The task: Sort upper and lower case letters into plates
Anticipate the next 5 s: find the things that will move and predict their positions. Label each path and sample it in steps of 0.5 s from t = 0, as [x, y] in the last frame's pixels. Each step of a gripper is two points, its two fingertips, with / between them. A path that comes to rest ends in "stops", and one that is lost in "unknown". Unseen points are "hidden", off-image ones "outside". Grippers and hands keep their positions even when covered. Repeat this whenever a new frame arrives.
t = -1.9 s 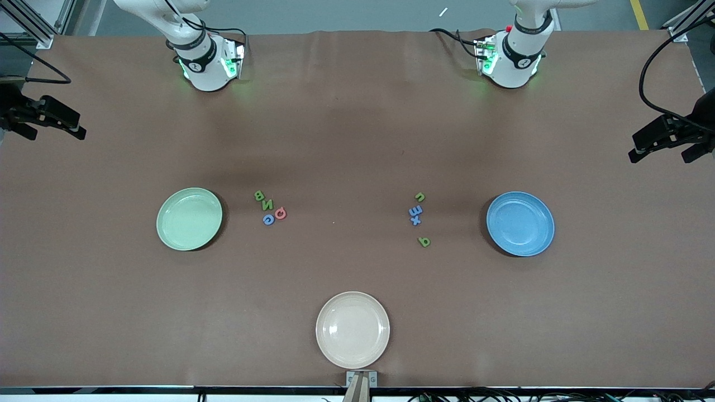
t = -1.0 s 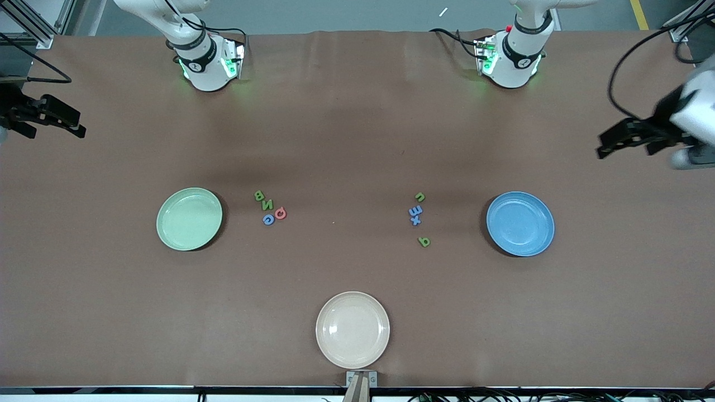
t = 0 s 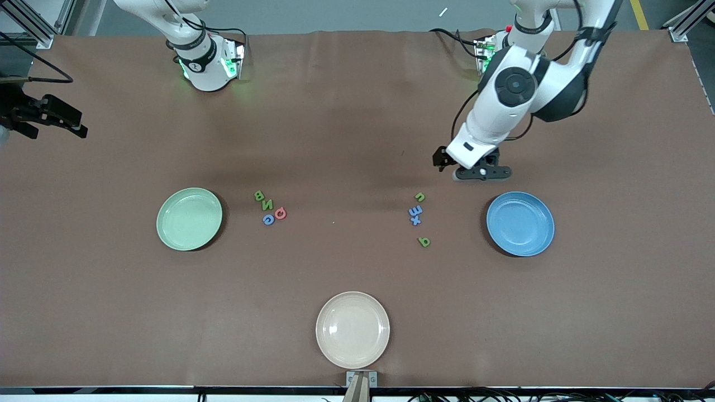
robot's left gripper: [441, 169]/[474, 168] [416, 176]/[445, 176] [410, 194]/[438, 191] [406, 198]/[429, 195] [408, 197]/[425, 195] [411, 199]/[420, 198] [416, 205]/[425, 204] [446, 218]/[456, 216] [490, 229]/[500, 228] [526, 228]/[536, 228] [531, 225]/[541, 225]
robot's right gripper: [39, 135]/[84, 134] [38, 135]/[84, 133] [66, 168]/[106, 168] [83, 194]/[121, 196] [149, 217]/[181, 226] [204, 221]/[231, 231] [230, 220]/[255, 232] [249, 220]/[271, 231] [256, 218]/[275, 229] [260, 218]/[276, 226] [263, 218]/[275, 225]

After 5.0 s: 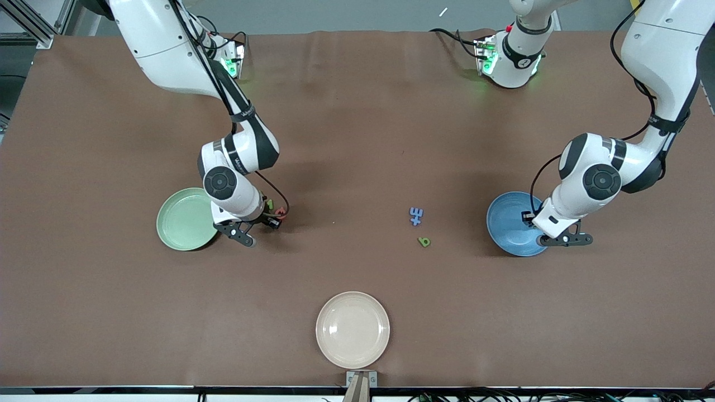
robot's left gripper: [530, 225]/[540, 225] [529, 226]/[539, 225] [529, 227]/[539, 227] [527, 228]/[541, 228] [506, 223]/[537, 223] [457, 220]/[488, 215] [424, 238]/[451, 225] [419, 244]/[442, 229] [419, 243]/[438, 229] [419, 243]/[432, 234] [421, 242]/[428, 237]
robot's right gripper: [263, 219]/[275, 225] [262, 220]/[271, 225] [208, 215]/[217, 220] [177, 206]/[186, 210] [178, 206]/[187, 209] [189, 205]/[198, 208] [181, 204]/[203, 210] [193, 205]/[219, 213] [223, 196]/[251, 199] [235, 196]/[262, 194] [243, 198]/[269, 193]

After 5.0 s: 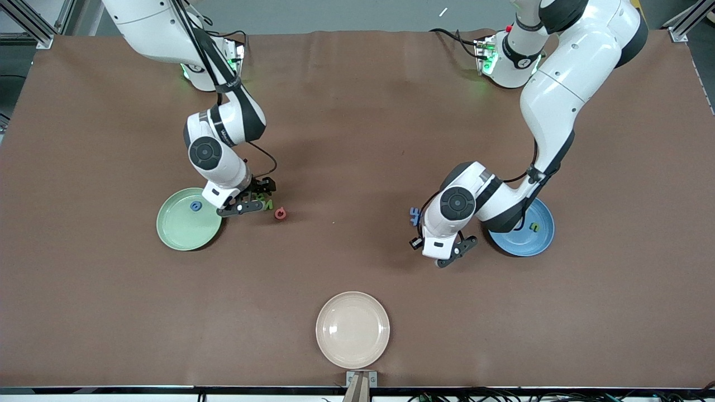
green letter B: [259, 195] [259, 195] hidden hidden hidden hidden hidden [181, 221] hidden hidden [181, 221]
robot's left gripper: [421, 242]/[428, 238] [430, 246]/[437, 241] [467, 233]/[475, 229] [512, 213]/[520, 211] [527, 210]/[535, 208] [523, 207]/[531, 206] [524, 206]/[532, 205] [518, 209]/[536, 206] [485, 214]/[514, 208] [435, 214]/[463, 205] [411, 221]/[438, 211]
robot's right gripper: [243, 197]/[270, 193] [247, 198]/[270, 194] [252, 198]/[266, 196] [250, 196]/[258, 195] [212, 203]/[221, 202] [169, 219]/[177, 217] [177, 223]/[185, 221] [171, 222]/[195, 217] [211, 215]/[240, 213] [245, 204]/[272, 203] [254, 199]/[281, 198]

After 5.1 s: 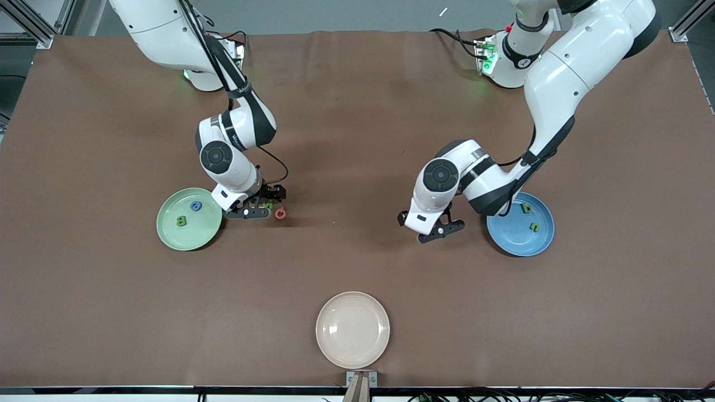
green letter N: [267, 204] [267, 204] [267, 204] hidden hidden hidden hidden hidden hidden hidden [206, 217]
robot's left gripper: [407, 223]/[434, 213] [405, 228]/[427, 220] [407, 229]/[424, 222] [407, 227]/[420, 223] [409, 226]/[417, 223] [410, 228]/[417, 225] [431, 236]/[439, 234] [474, 231]/[482, 229] [506, 227]/[514, 226] stops
robot's right gripper: [255, 200]/[280, 199] [258, 204]/[278, 204] [262, 206]/[272, 206] [233, 214]/[243, 213] [192, 220]/[202, 218] [200, 217]/[209, 216] [191, 215]/[217, 211] [228, 210]/[257, 211] [260, 211]/[288, 213] [270, 215]/[291, 216] [275, 216]/[286, 217]

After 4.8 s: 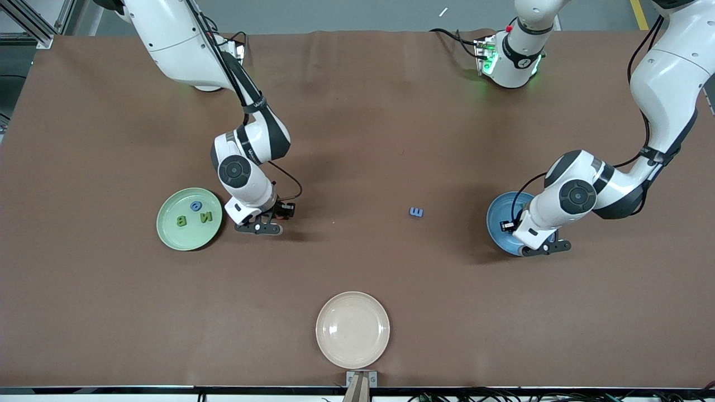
robot's left gripper: [510, 231]/[517, 229] [511, 231]/[519, 230] [501, 230]/[529, 226] [473, 215]/[504, 212] [414, 207]/[444, 208] [400, 209]/[427, 211] [404, 211]/[425, 212] [408, 211]/[423, 212] [410, 213]/[422, 214] [439, 221]/[452, 219] [489, 219]/[501, 216]
robot's right gripper: [272, 216]/[288, 217] [271, 216]/[282, 217] [225, 219]/[236, 219] [179, 230]/[190, 228] [183, 233]/[194, 232] [183, 233]/[197, 231] [174, 232]/[202, 228] [158, 221]/[189, 219] [107, 209]/[144, 208] [77, 208]/[116, 207] [73, 204]/[112, 203]

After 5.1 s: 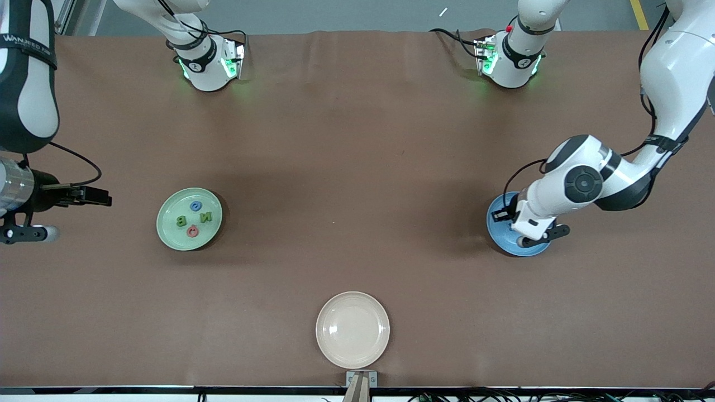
robot's left gripper: [496, 218]/[508, 214] [510, 212]/[522, 208] [510, 208]/[522, 204] [509, 207]/[521, 203] [508, 207]/[520, 203] [504, 212]/[531, 204] [511, 226]/[538, 215] [516, 230]/[543, 218] [511, 225]/[538, 215] [507, 216]/[537, 209] [517, 212]/[550, 209]
robot's right gripper: [70, 203]/[109, 202] [49, 194]/[91, 194] [51, 183]/[93, 182] [51, 171]/[93, 170] [47, 153]/[89, 152] [36, 141]/[80, 139] [21, 131]/[67, 130] stops

